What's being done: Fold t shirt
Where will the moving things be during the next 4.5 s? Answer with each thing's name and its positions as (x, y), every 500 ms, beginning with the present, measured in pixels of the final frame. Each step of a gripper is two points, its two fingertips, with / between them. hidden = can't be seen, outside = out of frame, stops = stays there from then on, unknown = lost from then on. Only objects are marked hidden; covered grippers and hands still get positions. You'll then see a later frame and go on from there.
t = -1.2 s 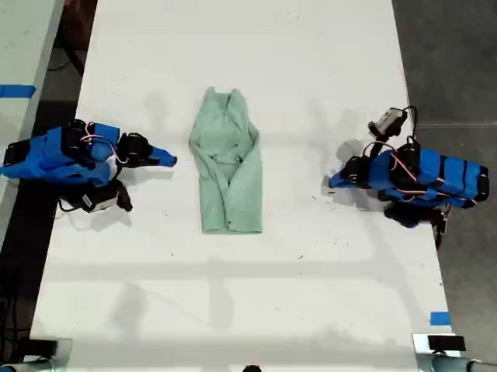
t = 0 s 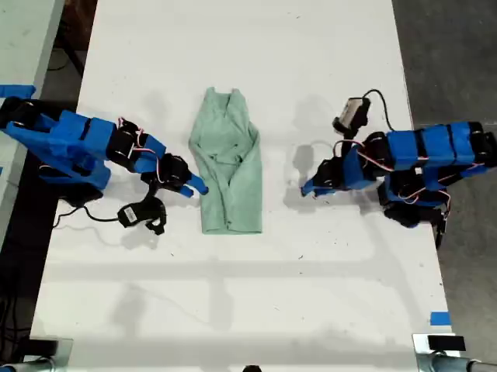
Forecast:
mint green t-shirt: (228, 164) (228, 165) (230, 166) (231, 167) (231, 167) (227, 167) (227, 147) stops
robot's left gripper: (198, 194)/(205, 193) (203, 213)/(212, 213) (217, 222)/(217, 222) (217, 222)/(217, 222) (217, 222)/(217, 222) (210, 213)/(210, 213) (207, 116)/(213, 113) (204, 87)/(219, 81) (177, 104)/(177, 104) (173, 170)/(173, 170)
robot's right gripper: (311, 190)/(318, 193) (271, 202)/(281, 202) (270, 210)/(273, 210) (266, 212)/(273, 212) (262, 216)/(264, 216) (247, 208)/(248, 209) (244, 110)/(254, 117) (284, 90)/(299, 100) (319, 134)/(320, 135) (325, 188)/(326, 189)

